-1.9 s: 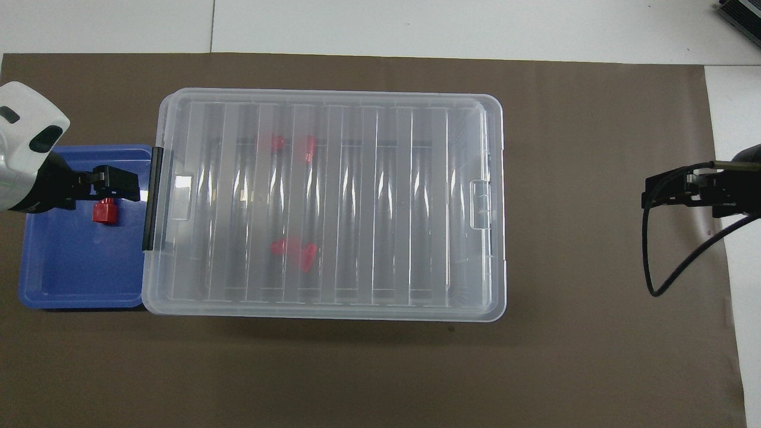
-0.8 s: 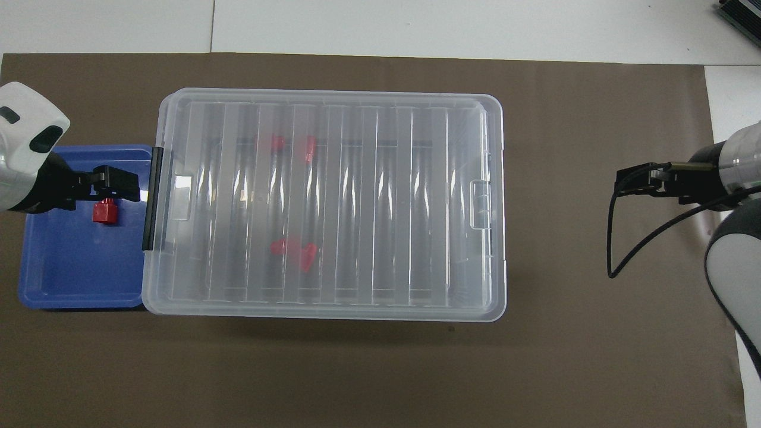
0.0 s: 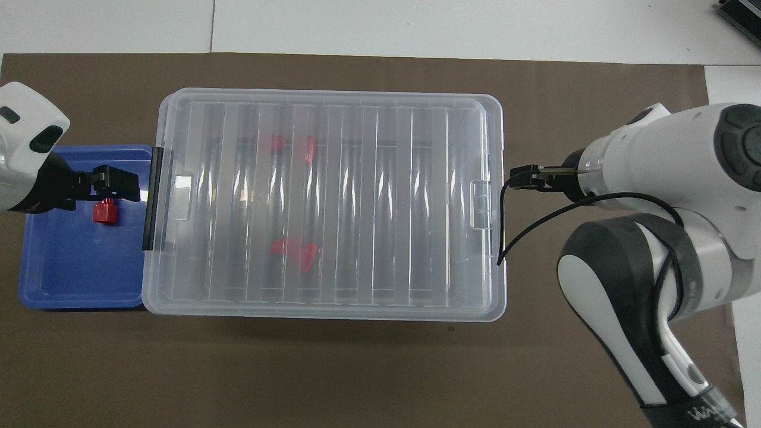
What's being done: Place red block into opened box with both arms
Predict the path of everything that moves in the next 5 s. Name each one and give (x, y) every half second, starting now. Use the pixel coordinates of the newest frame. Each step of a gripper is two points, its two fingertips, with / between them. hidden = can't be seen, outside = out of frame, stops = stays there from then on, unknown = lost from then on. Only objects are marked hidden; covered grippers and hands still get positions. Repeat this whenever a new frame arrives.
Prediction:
clear ribbed plastic lid: (328, 203) (328, 203) (328, 203) (339, 202) (384, 202) (427, 203) (450, 205) (465, 206) stops
robot's left gripper: (133, 193)/(73, 202) (133, 193)/(73, 202) (133, 193)/(73, 202) (133, 193)/(73, 202) (134, 193)/(73, 202) (122, 195)/(62, 205) (116, 194)/(56, 204) (72, 183)/(10, 183) (83, 194)/(30, 193) (96, 205)/(47, 210) (119, 205)/(75, 211)
robot's right gripper: (570, 186)/(519, 182) (547, 192)/(499, 190) (532, 202)/(484, 201) (548, 199)/(500, 195) (592, 192)/(544, 190) (636, 199)/(589, 194) (666, 198)/(619, 198) (674, 198)/(626, 199) (680, 188)/(631, 189) (678, 193)/(622, 192) (695, 188)/(632, 186)

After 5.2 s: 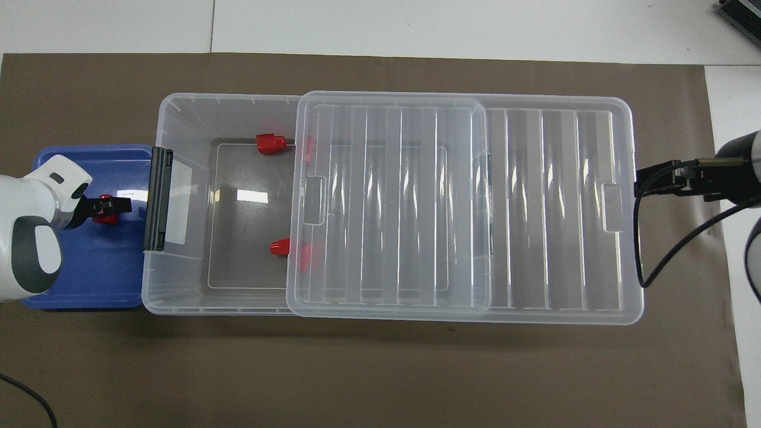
small red block: (106, 210) (106, 210) (106, 210) (104, 210) (95, 200) (103, 178) (183, 171) (226, 179) (241, 196) (252, 199) (251, 196)
robot's left gripper: (124, 205)/(81, 211) (126, 208)/(82, 210) (122, 210)/(82, 211) (115, 211)/(99, 211) (94, 200)/(77, 200) (89, 174)/(69, 177) (203, 166)/(184, 172) (233, 175)/(217, 180) (253, 197)/(238, 201) (259, 196)/(244, 200) (259, 195)/(244, 198)
robot's right gripper: (704, 192)/(638, 189) (715, 196)/(647, 189) (705, 196)/(637, 190) (705, 209)/(638, 203) (712, 214)/(643, 207) stops

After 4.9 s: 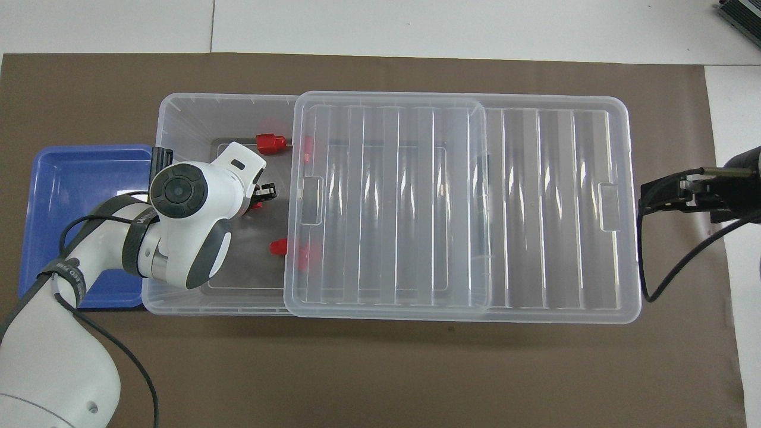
clear ribbed plastic lid: (463, 206) (463, 206) (463, 206) (463, 206) (463, 206) (463, 206) (463, 206) (463, 206) (461, 205) (446, 204) (415, 204)
robot's left gripper: (259, 195)/(244, 198) (259, 194)/(244, 197) (265, 192)/(235, 199) (259, 187)/(222, 196) (242, 187)/(193, 198) (155, 179)/(96, 183) (82, 180)/(19, 185) (60, 212)/outside (90, 217)/(30, 215) (105, 210)/(43, 211) (93, 208)/(29, 210)
robot's right gripper: (711, 214)/(643, 207) (716, 212)/(648, 204) (715, 212)/(647, 204) (723, 204)/(656, 194) (703, 187)/(647, 176) (684, 168)/(674, 166) (677, 167)/(670, 165) (666, 172)/(660, 171) (653, 176)/(648, 175) (620, 179)/(618, 179) (585, 181)/(583, 181)

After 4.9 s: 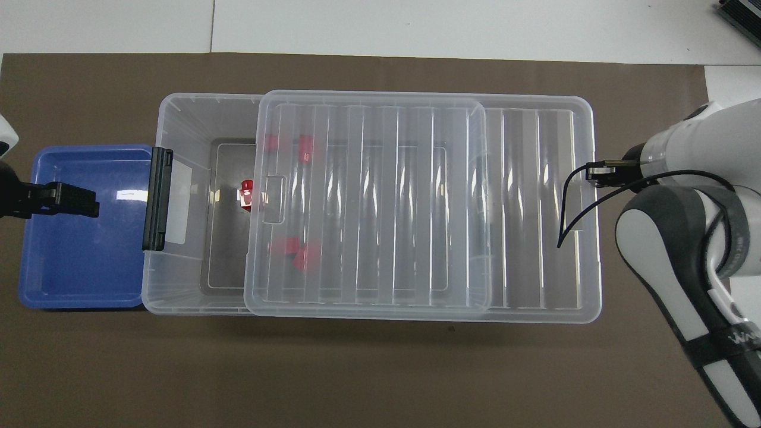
clear ribbed plastic lid: (423, 204) (387, 203) (370, 203) (364, 203) (352, 203) (344, 203) (336, 203) (327, 203) stops
robot's right gripper: (597, 181)/(594, 180) (560, 184)/(558, 184) (547, 187)/(543, 187) (542, 188)/(538, 188) (532, 190)/(527, 191) (527, 192)/(521, 192) (523, 193)/(516, 193) (513, 196)/(505, 197) (540, 189)/(518, 190) (636, 191)/(581, 186) (706, 184)/(640, 178)

